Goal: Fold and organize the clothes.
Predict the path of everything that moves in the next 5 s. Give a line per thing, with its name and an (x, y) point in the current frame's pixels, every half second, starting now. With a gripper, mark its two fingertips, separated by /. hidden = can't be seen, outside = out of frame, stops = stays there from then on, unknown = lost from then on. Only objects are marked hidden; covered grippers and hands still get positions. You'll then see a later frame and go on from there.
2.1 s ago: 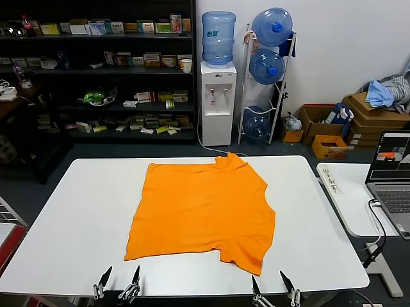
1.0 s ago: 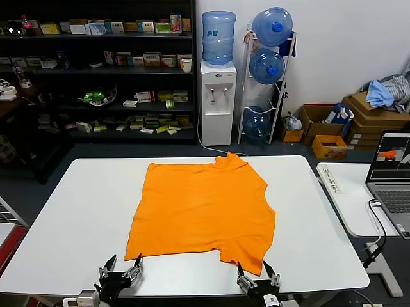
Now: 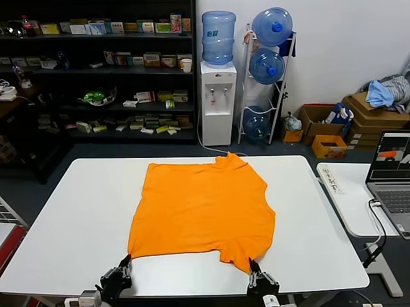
orange T-shirt: (204, 212) (206, 218) (207, 224) (207, 220) (207, 213) (207, 209) (207, 209) (207, 209) (207, 209) (207, 209) (206, 212)
robot's left gripper: (128, 251)/(130, 251) (120, 260)/(122, 260) (125, 250)/(127, 250) (129, 214)/(130, 214) (132, 206)/(138, 205) (123, 215)/(143, 214) (120, 235)/(144, 235) (121, 236)/(145, 236) (125, 237)/(144, 237) (133, 234)/(138, 234) (129, 235)/(131, 235)
robot's right gripper: (253, 258)/(251, 259) (269, 282)/(266, 282) (269, 257)/(267, 257) (266, 214)/(264, 214) (260, 201)/(253, 201) (278, 208)/(256, 210) (284, 233)/(260, 235) (282, 238)/(259, 239) (280, 239)/(263, 240) (274, 240)/(271, 240) (279, 244)/(277, 245)

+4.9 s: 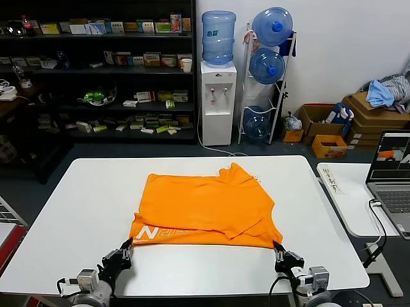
orange T-shirt: (206, 210) (205, 222) (204, 233) stops
robot's left gripper: (131, 235)/(132, 235) (121, 241)/(122, 241) (122, 259)/(124, 259) (112, 243)/(128, 243) (115, 202)/(138, 200) (129, 191)/(150, 189) (134, 190)/(154, 188) (136, 190)/(154, 189) (141, 189)/(147, 189) (143, 188)/(145, 188) (139, 187)/(140, 187)
robot's right gripper: (278, 242)/(276, 242) (283, 259)/(281, 259) (287, 271)/(284, 271) (297, 240)/(279, 242) (279, 187)/(256, 186) (253, 176)/(232, 175) (249, 178)/(229, 177) (246, 181)/(228, 181) (240, 181)/(233, 181) (239, 180)/(238, 180) (245, 185)/(244, 185)

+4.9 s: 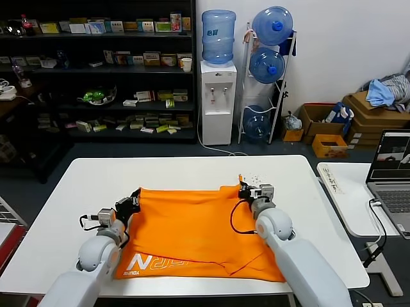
orange T-shirt: (204, 233) (202, 239) (202, 246) (202, 250) (202, 250) (202, 250) (202, 250) (190, 249) (176, 247) (151, 244) (118, 240)
robot's left gripper: (139, 186)/(140, 186) (141, 193)/(142, 193) (139, 208)/(140, 209) (135, 218)/(137, 219) (122, 230)/(140, 232) (120, 236)/(145, 237) (124, 236)/(144, 236) (132, 239)/(137, 239) (129, 231)/(131, 231) (79, 214)/(81, 214) (38, 206)/(40, 206)
robot's right gripper: (244, 183)/(242, 183) (253, 198)/(251, 198) (262, 218)/(260, 218) (267, 228)/(262, 228) (279, 226)/(258, 228) (285, 227)/(258, 230) (286, 226)/(259, 229) (286, 225)/(259, 228) (286, 223)/(260, 225) (284, 221)/(257, 222) (281, 220)/(255, 221)

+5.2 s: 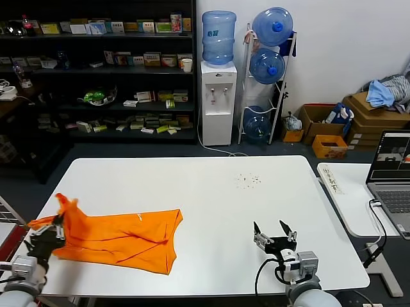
orange T-shirt: (113, 239) (134, 239) (137, 240) stops
robot's left gripper: (60, 207)/(62, 208) (115, 210)/(117, 210) (140, 212)/(141, 212) (145, 215)/(155, 213) (120, 214)/(143, 211) (92, 220)/(116, 220) (85, 225)/(109, 224) (89, 226)/(112, 225) (91, 230)/(113, 228) (102, 230)/(111, 230) (108, 228)/(110, 228)

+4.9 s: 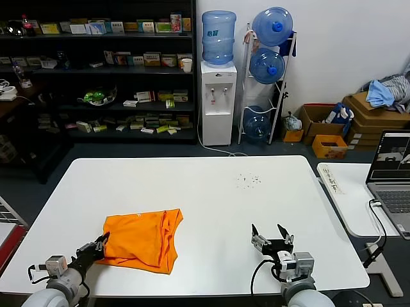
orange T-shirt: (139, 241) (133, 235) (116, 227) (86, 221) (72, 221) (98, 225) (155, 226) (176, 228) (189, 230) stops
robot's left gripper: (108, 230)/(109, 230) (109, 217)/(111, 217) (95, 199)/(97, 199) (63, 193)/(65, 194) (42, 195)/(44, 196) (97, 203)/(99, 203) (178, 207)/(179, 207) (205, 212)/(207, 211) (188, 203)/(202, 202) (118, 213)/(145, 213) (93, 225)/(122, 226)
robot's right gripper: (280, 224)/(255, 224) (280, 224)/(254, 224) (280, 223)/(254, 223) (282, 220)/(256, 220) (282, 220)/(256, 220) (283, 221)/(257, 221) (291, 226)/(264, 224) (293, 225)/(267, 223) (293, 203)/(267, 204) (299, 206)/(271, 210) (317, 217)/(287, 221)

